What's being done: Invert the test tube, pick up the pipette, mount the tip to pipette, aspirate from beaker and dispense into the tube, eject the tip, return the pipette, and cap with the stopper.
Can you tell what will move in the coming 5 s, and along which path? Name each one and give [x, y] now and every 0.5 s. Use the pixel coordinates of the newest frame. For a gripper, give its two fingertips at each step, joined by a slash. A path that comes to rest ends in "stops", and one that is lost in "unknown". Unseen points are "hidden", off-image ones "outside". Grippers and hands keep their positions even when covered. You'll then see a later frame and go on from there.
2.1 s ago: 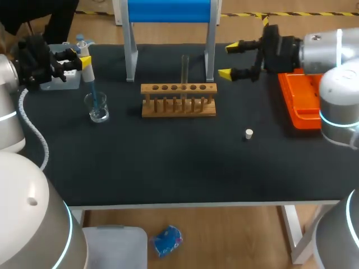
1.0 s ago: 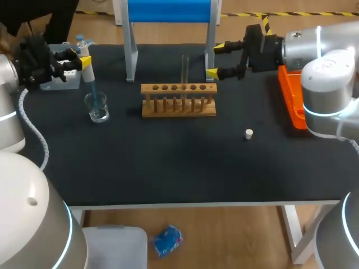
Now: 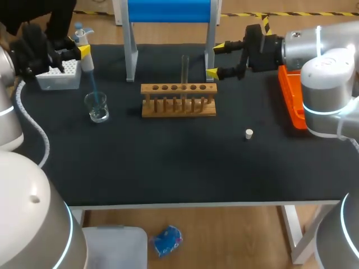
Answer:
white pipette with blue tip: [87, 61] [86, 58] [84, 54] [105, 38] [139, 17] [153, 8] [162, 4] [180, 1] stops
robot's left gripper: [85, 41]/[89, 46] [81, 31]/[86, 36] [81, 31]/[85, 36] [96, 18]/[100, 24] outside outside outside outside outside outside outside

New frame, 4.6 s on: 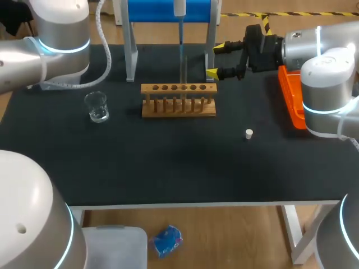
white pipette with blue tip: [179, 3] [181, 3] [182, 3] [180, 7] [182, 11] [183, 14] [183, 16] stops

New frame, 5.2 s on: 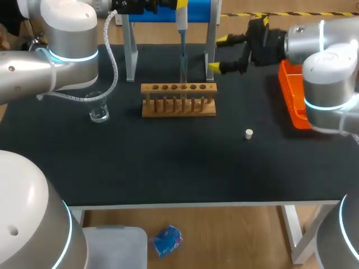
robot's right gripper: [208, 65]/[214, 45] [223, 8]/outside outside outside outside outside outside outside outside outside outside

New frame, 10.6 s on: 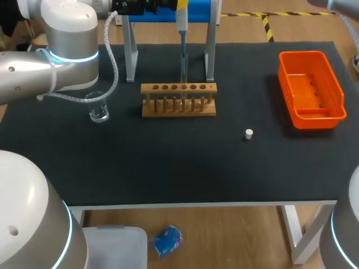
robot's right gripper: outside outside outside outside outside outside [225, 43]/[228, 24] [210, 61]/[213, 43] [202, 68]/[205, 49] stops

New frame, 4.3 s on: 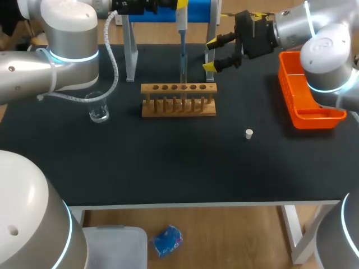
white pipette with blue tip: [182, 17] [182, 17] [182, 17] [182, 15] [181, 13] [181, 10] [182, 12] [182, 11] [182, 8] [183, 7] [183, 5]

